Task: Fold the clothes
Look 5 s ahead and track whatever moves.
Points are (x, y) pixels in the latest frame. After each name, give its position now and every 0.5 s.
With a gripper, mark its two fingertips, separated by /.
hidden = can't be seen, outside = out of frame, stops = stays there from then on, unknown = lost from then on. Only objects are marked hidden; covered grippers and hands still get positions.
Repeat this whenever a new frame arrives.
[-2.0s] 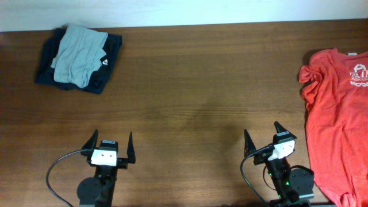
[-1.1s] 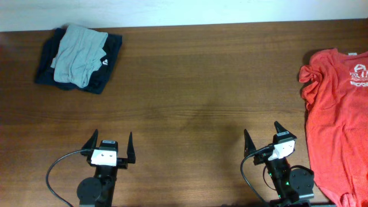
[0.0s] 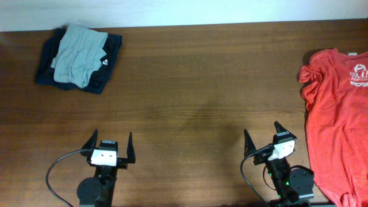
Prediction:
robot's right gripper: (246, 130)/(275, 123) (246, 130)/(275, 123) (247, 129)/(276, 122) (264, 118)/(296, 117) (284, 63)/(322, 65) (309, 50)/(344, 55) (294, 62)/(311, 63) (300, 70)/(312, 71) (295, 76)/(309, 77) (302, 76)/(303, 76) (340, 42)/(340, 42)

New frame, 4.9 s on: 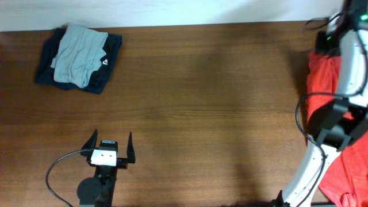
orange-red T-shirt with white logo: (350, 121) (359, 119) (354, 116) (295, 100) (256, 109) stops
robot's left gripper: (98, 131)/(129, 133) (98, 131)/(129, 133) (98, 131)/(129, 133) (98, 131)/(129, 133) (98, 131)/(129, 133) (98, 131)/(129, 133) (102, 126)/(134, 132) (111, 99)/(143, 111) (139, 74)/(161, 84) (153, 71)/(169, 83) (164, 71)/(175, 82)
robot's right gripper: (327, 50)/(327, 50) outside outside outside (158, 42)/(158, 42) (157, 43)/(157, 43) stops

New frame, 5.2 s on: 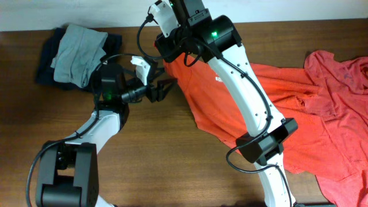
orange-red T-shirt with white logo: (255, 110) (254, 110) (246, 110) (238, 111) (237, 113) (233, 113) stops
robot's left gripper: (165, 70)/(175, 80) (170, 74)/(170, 74) (149, 84)/(149, 84) (133, 104)/(133, 104) (126, 113)/(126, 113) (114, 130)/(136, 123) (139, 93)/(141, 92) (158, 74)/(158, 74) (164, 75)/(164, 75) (162, 91)/(162, 91) (166, 89)/(166, 89)
robot's right gripper: (156, 46)/(157, 46) (156, 46)/(156, 46) (154, 43)/(155, 42) (139, 44)/(140, 43) (131, 60)/(133, 58) (199, 48)/(203, 47) (244, 55)/(252, 55) (245, 53)/(270, 56) stops

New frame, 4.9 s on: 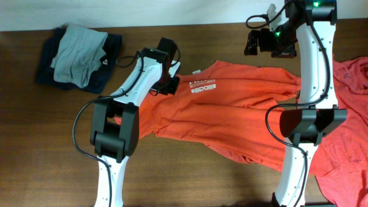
orange-red T-shirt with white logo: (232, 113) (232, 113) (232, 113) (232, 113) (232, 113) (232, 113) (228, 111) (220, 109) (214, 108) stops
robot's left gripper: (167, 92)/(167, 92) (166, 81)/(166, 81) (166, 91)/(166, 91) (168, 87)/(168, 87) (172, 88)/(172, 88) (172, 87)/(172, 87) (155, 76)/(155, 76) (131, 66)/(131, 66) (134, 57)/(134, 57) (129, 51)/(154, 50) (129, 51)/(154, 50)
robot's right gripper: (245, 53)/(270, 56) (245, 53)/(270, 56) (245, 53)/(270, 56) (245, 53)/(270, 56) (245, 53)/(270, 56) (245, 53)/(270, 56) (245, 53)/(270, 56) (245, 53)/(270, 56) (245, 53)/(270, 56) (244, 44)/(269, 45) (250, 44)/(251, 44)

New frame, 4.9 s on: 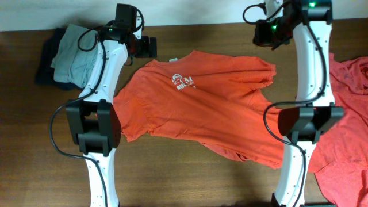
orange-red T-shirt with white logo: (214, 108) (214, 108) (214, 108) (213, 103) (211, 98) stops
robot's right gripper: (252, 42)/(252, 42) (241, 61)/(241, 61) (232, 65)/(232, 65) (226, 47)/(226, 47) (216, 36)/(218, 36) (225, 23)/(230, 23) (294, 22)/(301, 23) (283, 31)/(290, 33) (291, 94)/(301, 96) (278, 108)/(282, 109) (278, 104)/(295, 109)

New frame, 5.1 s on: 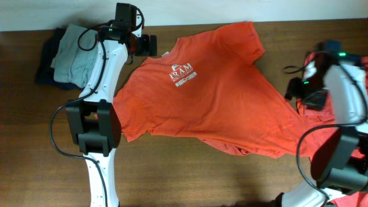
orange-red T-shirt with white logo: (209, 95) (209, 95) (209, 95) (209, 95) (209, 95) (201, 95) (195, 95) stops
robot's left gripper: (129, 48)/(154, 47) (141, 51)/(152, 50) (164, 53)/(164, 53) (152, 69)/(152, 69) (140, 69)/(140, 69) (127, 72)/(127, 72) (125, 62)/(125, 62) (157, 43)/(157, 43) (156, 53)/(156, 53) (138, 46)/(141, 46) (113, 42)/(140, 41)
robot's right gripper: (286, 100)/(306, 107) (305, 100)/(331, 115) (305, 100)/(331, 115) (305, 100)/(331, 115) (305, 100)/(331, 115) (305, 100)/(331, 115) (305, 100)/(331, 115) (305, 100)/(331, 115) (305, 100)/(331, 115) (315, 74)/(340, 89) (274, 100)/(292, 108)

